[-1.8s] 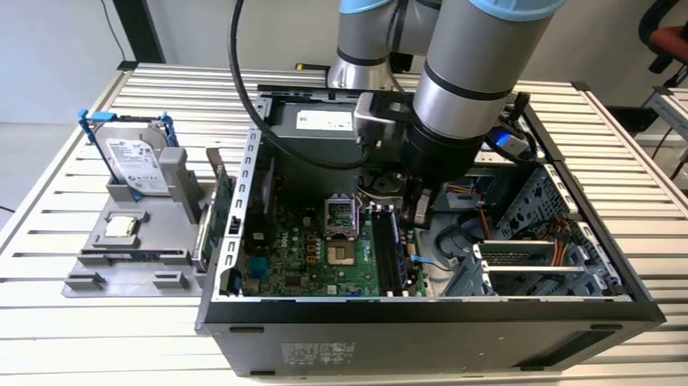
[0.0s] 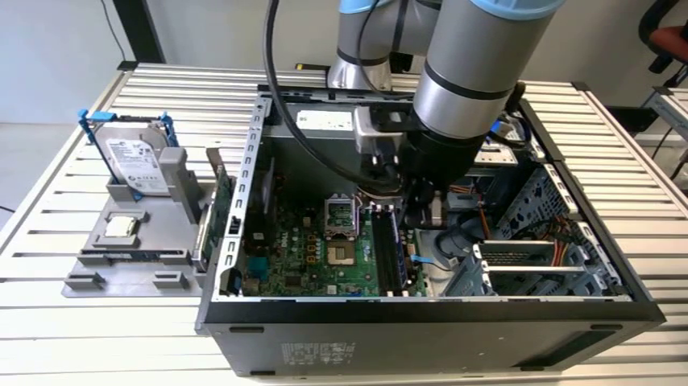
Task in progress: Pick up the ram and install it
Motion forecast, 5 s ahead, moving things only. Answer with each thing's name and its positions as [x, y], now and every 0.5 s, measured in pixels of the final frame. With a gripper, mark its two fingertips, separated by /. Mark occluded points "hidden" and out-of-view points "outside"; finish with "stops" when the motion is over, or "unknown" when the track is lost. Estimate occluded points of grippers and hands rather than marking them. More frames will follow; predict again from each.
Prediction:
gripper: [405, 225]/[405, 225] [405, 225]/[405, 225] [405, 225]/[405, 225] [405, 225]/[405, 225] [404, 226]/[404, 226] [403, 229]/[403, 229] [402, 233]/[402, 233] [401, 234]/[401, 234] [400, 237]/[400, 237] [398, 240]/[398, 240] [397, 243]/[397, 243]

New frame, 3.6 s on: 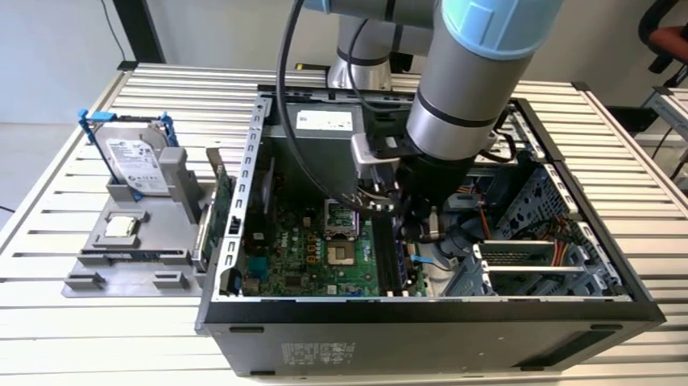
gripper: [401, 235]/[401, 235] [399, 238]/[399, 238] [398, 241]/[398, 241] [397, 244]/[397, 244] [397, 242]/[397, 242] [401, 233]/[401, 233] [404, 224]/[404, 224] [408, 213]/[408, 213] [412, 202]/[412, 202] [416, 190]/[416, 190] [420, 177]/[420, 177]

